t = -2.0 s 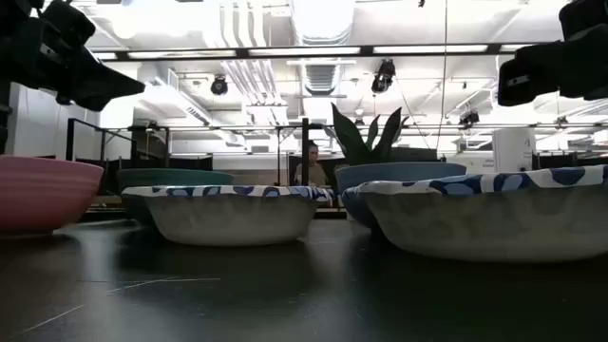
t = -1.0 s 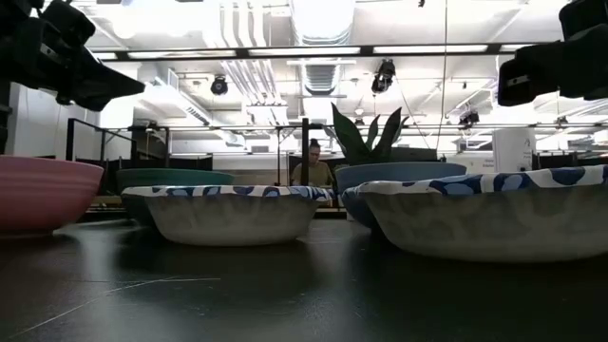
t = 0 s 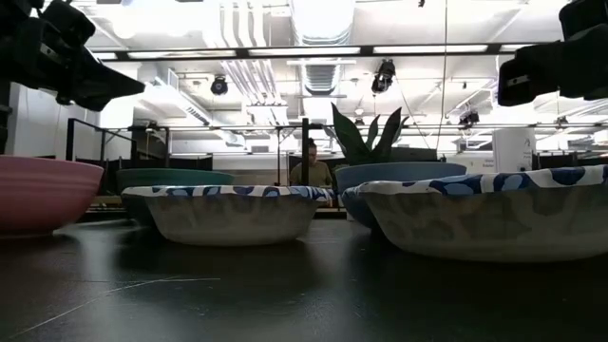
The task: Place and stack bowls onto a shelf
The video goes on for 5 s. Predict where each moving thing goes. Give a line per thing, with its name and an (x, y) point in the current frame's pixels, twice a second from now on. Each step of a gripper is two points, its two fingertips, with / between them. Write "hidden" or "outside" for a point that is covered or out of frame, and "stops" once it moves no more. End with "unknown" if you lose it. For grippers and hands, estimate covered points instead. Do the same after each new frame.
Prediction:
left gripper: (144, 85)/(143, 90) (145, 82)/(143, 86) outside outside outside outside outside (189, 146)/(212, 150) (183, 180)/(204, 181) (172, 197)/(195, 197) (178, 204)/(197, 203)
right gripper: (517, 52)/(521, 57) (510, 50)/(513, 56) (486, 40)/(486, 47) (491, 17)/(491, 24) outside outside outside outside outside outside outside

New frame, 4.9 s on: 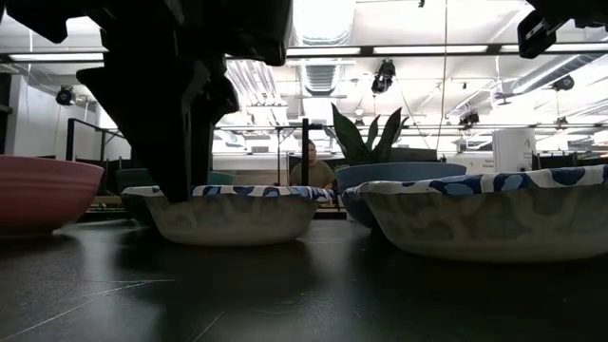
white paper bowl with blue pattern: (229, 215) (226, 215) (230, 139) (234, 63) (225, 38) (191, 101) (169, 150) (163, 167) (158, 183) stops
left gripper: (178, 201)/(199, 200) (181, 216)/(190, 214) (179, 126)/(188, 125) (178, 36)/(186, 36) (186, 14)/(192, 12) (182, 87)/(186, 84) (177, 134)/(180, 131) (177, 141)/(180, 138) (178, 148)/(181, 144) (174, 142)/(180, 140) (171, 136)/(180, 135)

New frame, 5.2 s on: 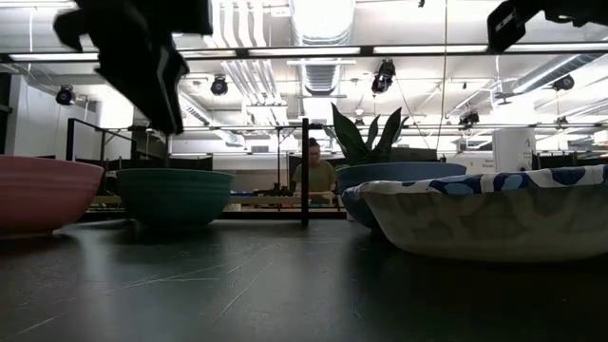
green bowl: (175, 198) (177, 197) (181, 197) (218, 147) (240, 146) (254, 153) (250, 164) (249, 173) stops
left gripper: (169, 134)/(180, 133) (168, 173)/(177, 172) (171, 180)/(176, 177) (193, 121)/(198, 118) (221, 131)/(225, 128) (244, 139)/(247, 136) (241, 148)/(244, 145) (239, 152)/(243, 150) (236, 136)/(242, 134) (234, 97)/(239, 93) (236, 62)/(241, 57)
right gripper: outside outside outside (489, 0)/(493, 0) (485, 0)/(487, 5) (485, 0)/(487, 5) (485, 0)/(487, 5) (485, 0)/(487, 5) (479, 0)/(483, 3) (460, 0)/(465, 0) (417, 0)/(424, 0)

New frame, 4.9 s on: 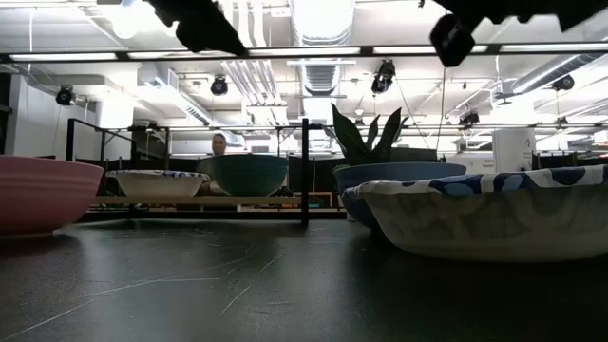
blue bowl: (401, 197) (401, 197) (401, 197) (401, 197) (401, 197) (399, 196) (396, 196) (368, 167) (324, 120) (279, 72) (258, 75)
left gripper: (242, 58)/(248, 53) (210, 80)/(216, 74) (195, 73)/(200, 68) (193, 73)/(197, 68) (194, 75)/(198, 69) (194, 75)/(198, 69) (194, 75)/(198, 69) (190, 69)/(193, 63) (184, 58)/(186, 53) (177, 48)/(179, 42) (169, 43)/(170, 35)
right gripper: (425, 0)/(430, 0) (385, 0)/(396, 2) (369, 97)/(388, 91) (354, 127)/(380, 118) (340, 139)/(371, 130) (344, 160)/(367, 152) (353, 184)/(365, 177) (334, 161)/(341, 155) (297, 107)/(303, 103) (261, 54)/(265, 50) (242, 61)/(246, 58)

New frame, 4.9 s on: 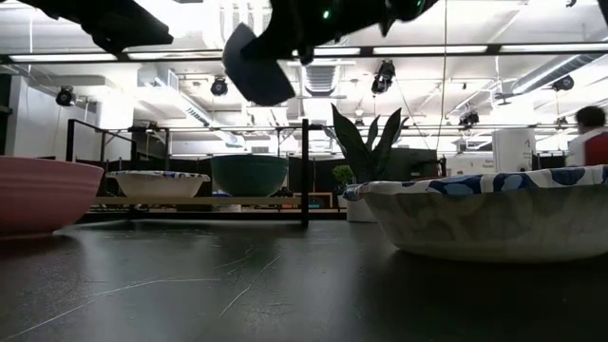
blue bowl: (257, 67) (262, 107) (265, 136) (251, 145) (251, 160) (251, 165) stops
left gripper: (170, 44)/(173, 38) (162, 38)/(159, 24) (162, 38)/(159, 24) (162, 38)/(159, 24) (162, 38)/(159, 24) (164, 40)/(160, 26) (190, 28)/(191, 14) (230, 45)/(233, 34) (269, 87)/(272, 80) (283, 129)/(285, 124) (288, 145)/(290, 141)
right gripper: (241, 52)/(245, 48) (247, 98)/(250, 94) (241, 115)/(244, 111) (237, 99)/(243, 97) (232, 117)/(239, 116) (234, 80)/(241, 79) (281, 36)/(287, 38) (329, 23)/(333, 28) (359, 17)/(363, 24) (371, 16)/(374, 23) (373, 18)/(375, 25)

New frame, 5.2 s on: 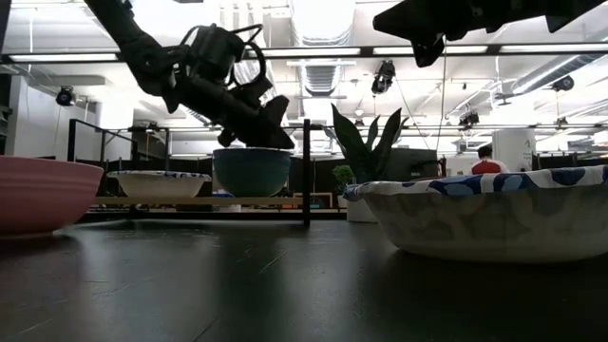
pink bowl: (21, 195) (21, 195) (21, 195) (21, 195) (21, 195) (21, 195) (57, 174) (164, 127) (237, 106) (249, 126) (250, 142)
left gripper: (292, 148)/(294, 144) (279, 109)/(283, 105) (211, 80)/(217, 71) (91, 103)/(99, 98) (38, 150)/(48, 148) (47, 180)/(52, 176) (52, 148)/(59, 144) (146, 111)/(151, 107) (214, 96)/(218, 92) (233, 116)/(236, 113) (236, 130)/(238, 126)
right gripper: (373, 19)/(375, 26) (375, 29)/(378, 36) (382, 43)/(385, 49) (386, 47)/(389, 53) (388, 48)/(390, 55) (389, 49)/(391, 56) (390, 53)/(393, 60) (392, 57)/(394, 64) (393, 62)/(396, 68) stops

